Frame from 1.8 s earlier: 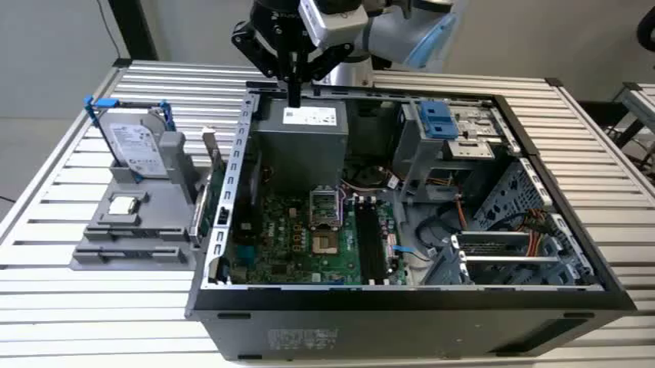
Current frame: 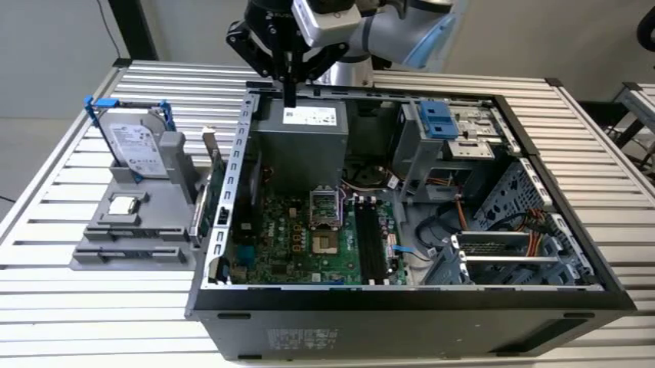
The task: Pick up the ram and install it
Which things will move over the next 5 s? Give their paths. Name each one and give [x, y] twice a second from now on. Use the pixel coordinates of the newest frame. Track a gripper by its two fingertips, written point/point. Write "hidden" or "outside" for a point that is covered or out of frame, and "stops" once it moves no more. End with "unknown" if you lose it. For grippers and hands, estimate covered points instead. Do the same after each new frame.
gripper: [292, 103]/[292, 103] [285, 103]/[285, 103] [281, 103]/[281, 103] [277, 103]/[277, 103] [271, 103]/[271, 103] [265, 102]/[265, 102] [261, 102]/[261, 102] [257, 102]/[257, 102] [253, 102]/[253, 102] [250, 102]/[250, 102] [247, 102]/[247, 102]

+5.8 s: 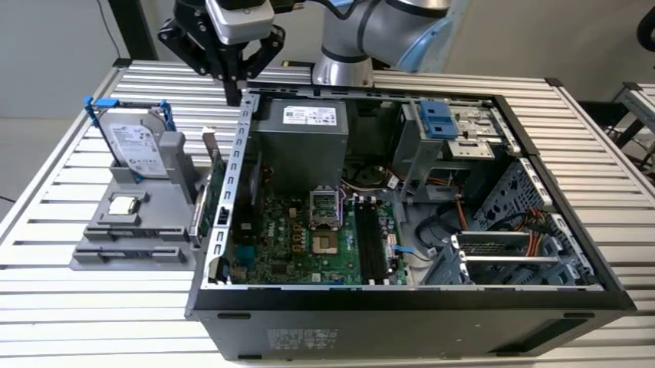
gripper: [236, 102]/[236, 102] [229, 101]/[229, 101] [223, 101]/[223, 101] [216, 101]/[216, 101] [210, 101]/[210, 101] [203, 101]/[203, 101] [197, 100]/[197, 100] [190, 100]/[190, 100] [184, 100]/[184, 100] [177, 100]/[177, 100] [168, 100]/[168, 100]

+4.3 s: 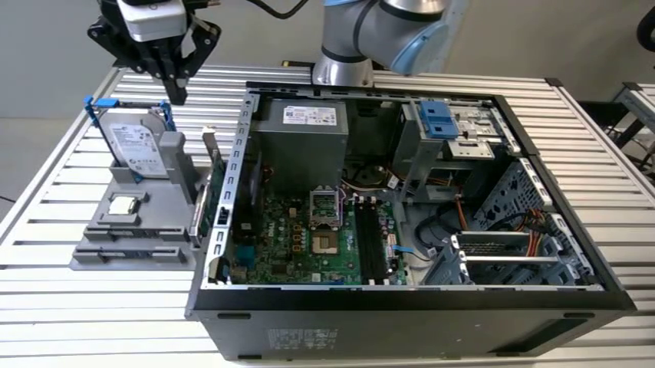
gripper: [180, 100]/[180, 100] [172, 100]/[172, 100] [161, 99]/[161, 99] [150, 99]/[150, 99] [139, 99]/[139, 99] [129, 98]/[129, 98] [118, 98]/[118, 98] [108, 98]/[108, 98] [98, 97]/[98, 97] stops

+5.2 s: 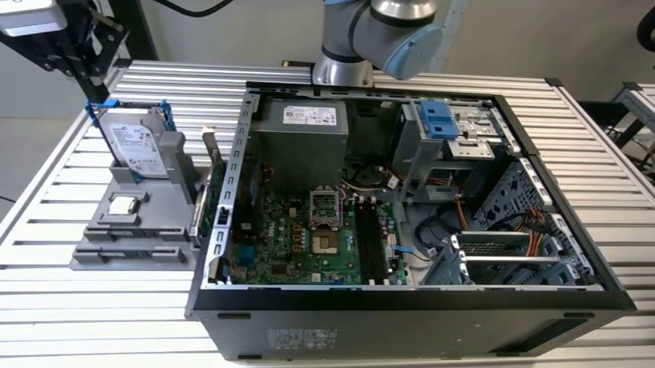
gripper: [100, 98]/[100, 98] [99, 101]/[99, 101] [98, 106]/[98, 106] [96, 112]/[96, 112] [94, 118]/[94, 118] [91, 124]/[91, 124] [90, 126]/[90, 126] [87, 131]/[87, 131] [82, 140]/[82, 140] [79, 142]/[79, 142] [77, 143]/[77, 143]

